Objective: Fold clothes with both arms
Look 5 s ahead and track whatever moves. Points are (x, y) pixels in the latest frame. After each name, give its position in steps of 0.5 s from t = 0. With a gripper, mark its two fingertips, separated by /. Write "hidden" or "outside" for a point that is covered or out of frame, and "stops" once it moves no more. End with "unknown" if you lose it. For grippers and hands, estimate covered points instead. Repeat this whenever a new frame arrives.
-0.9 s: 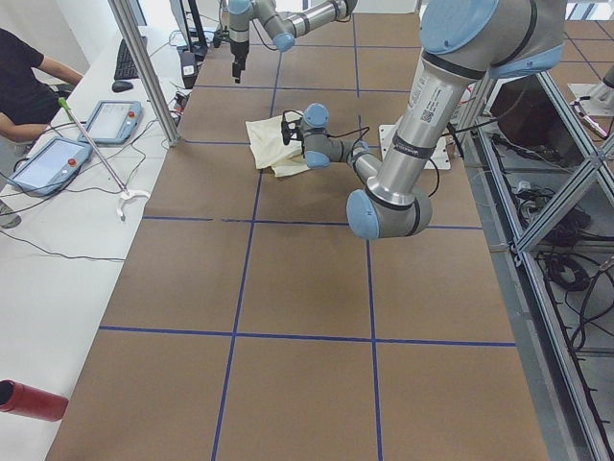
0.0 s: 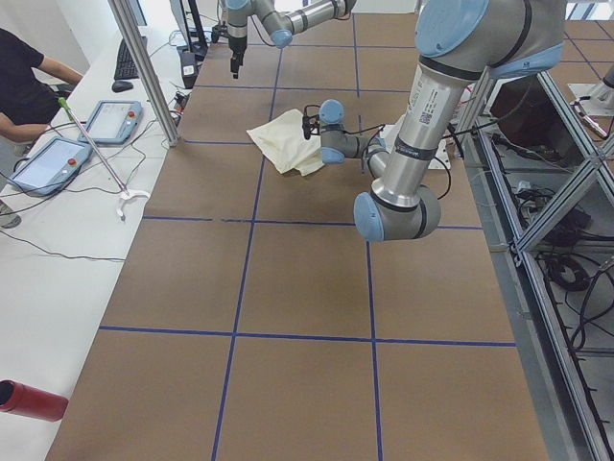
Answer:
robot's left gripper: (329, 146)/(327, 126) (341, 145)/(339, 123) (307, 153)/(309, 130) (249, 188)/(257, 166) (203, 248)/(221, 227) (192, 301)/(217, 275) (213, 337)/(236, 307) (226, 349)/(242, 316) (237, 332)/(249, 300) (243, 330)/(255, 298) (244, 330)/(256, 298)
robot's right gripper: (237, 79)/(241, 67) (237, 76)/(241, 64) (246, 58)/(249, 48) (262, 32)/(262, 21) (280, 11)/(278, 2) outside outside outside stops

